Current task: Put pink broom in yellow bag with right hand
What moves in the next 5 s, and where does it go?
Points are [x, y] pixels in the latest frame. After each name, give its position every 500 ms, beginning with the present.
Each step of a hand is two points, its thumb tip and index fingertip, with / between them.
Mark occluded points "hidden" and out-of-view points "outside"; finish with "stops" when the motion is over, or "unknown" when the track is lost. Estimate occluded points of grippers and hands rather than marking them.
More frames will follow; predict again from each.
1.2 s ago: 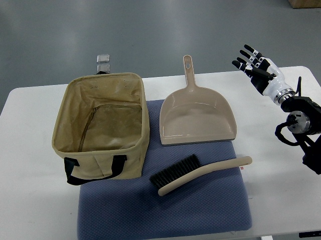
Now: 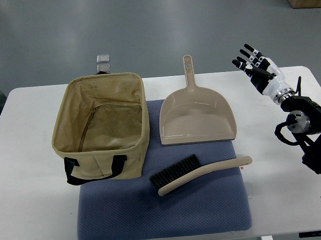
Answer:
pink hand broom with black bristles: [195, 173] [195, 173] [195, 173] [195, 173] [195, 173] [195, 173] [195, 173] [195, 173] [195, 173] [194, 173] [198, 151]
white and black five-fingered robot hand: [245, 71]/[233, 61] [246, 70]/[233, 61] [244, 72]/[231, 63] [241, 75]/[227, 66] [230, 93]/[214, 75] [212, 131]/[194, 94] [220, 148]/[197, 117] [228, 165]/[199, 141] [231, 172]/[206, 158] [227, 166]/[212, 158] [227, 134]/[217, 128]

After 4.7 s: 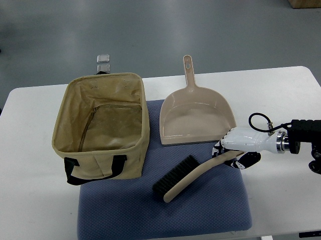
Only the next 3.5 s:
pink hand broom with black bristles: [193, 173] [200, 137] [182, 78] [147, 56] [116, 88] [120, 109] [115, 113] [115, 113]
white and black five-fingered robot hand: [225, 163]/[214, 156] [229, 117]/[218, 113] [214, 55]/[203, 49] [179, 29]/[167, 23] [142, 55]/[123, 44] [150, 64]/[123, 39] [174, 51]/[157, 24] [215, 38]/[222, 21]

